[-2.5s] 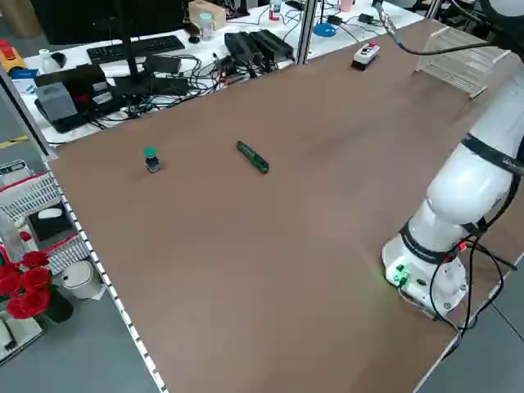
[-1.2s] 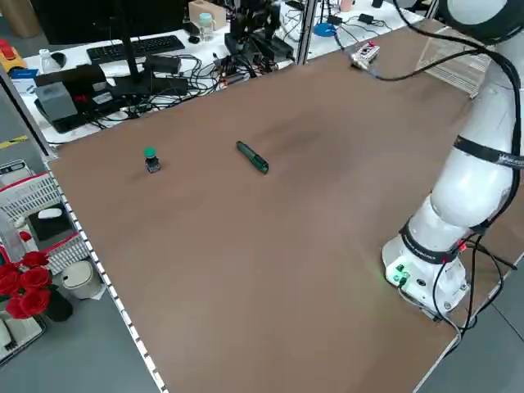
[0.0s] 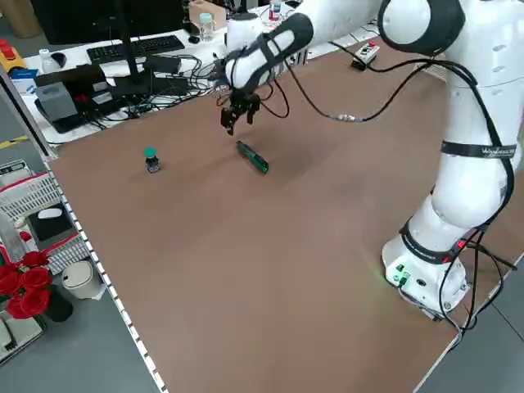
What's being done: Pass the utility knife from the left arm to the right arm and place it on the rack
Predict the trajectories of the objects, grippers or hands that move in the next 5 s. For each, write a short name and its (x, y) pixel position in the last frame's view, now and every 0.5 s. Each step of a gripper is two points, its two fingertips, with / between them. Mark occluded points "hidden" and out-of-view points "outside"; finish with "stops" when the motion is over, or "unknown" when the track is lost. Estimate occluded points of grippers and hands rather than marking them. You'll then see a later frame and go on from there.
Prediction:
green and black utility knife: (253, 157) (253, 157) (253, 157) (253, 157) (253, 158) (256, 150) (263, 131) (292, 100) (326, 66) (361, 38) (395, 30)
left black gripper: (231, 134)/(251, 124) (233, 144)/(251, 133) (235, 153)/(251, 143) (237, 154)/(249, 147) (239, 154)/(247, 149) (242, 147)/(247, 143) (247, 130)/(252, 126) (277, 102)/(280, 98) (314, 72)/(314, 67) (350, 46)/(348, 40) (386, 38)/(382, 33)

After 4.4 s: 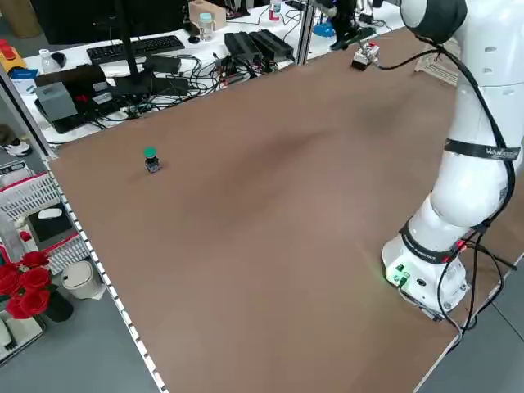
green and black utility knife: (354, 39) (388, 32) (396, 26) (398, 20) (399, 18) (399, 17) (400, 16) (400, 16) (400, 16) hidden hidden
left black gripper: (343, 47)/(341, 42) (379, 39)/(375, 34) (387, 33)/(384, 29) (390, 28)/(386, 24) (391, 26)/(387, 22) (391, 25)/(387, 21) (391, 24)/(387, 20) (392, 24)/(383, 17) (394, 24)/(380, 14) (384, 22)/(369, 11) (366, 18)/(352, 8)

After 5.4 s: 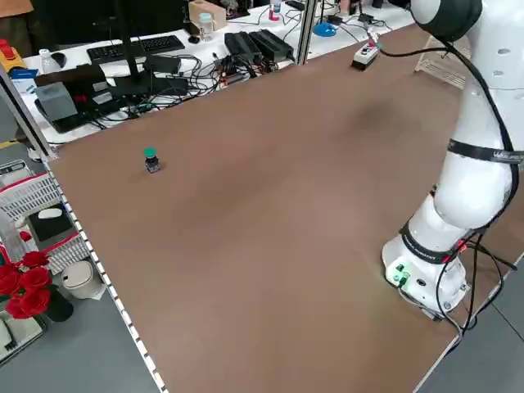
green and black utility knife: hidden hidden hidden hidden (460, 33) (460, 35) (460, 39) (461, 41) (463, 43) stops
right black gripper: outside outside outside outside (470, 31)/(468, 26) (470, 35)/(470, 30) (469, 40)/(471, 36) (469, 45)/(473, 39) (468, 48)/(475, 43) (466, 42)/(478, 36) (465, 37)/(480, 30)

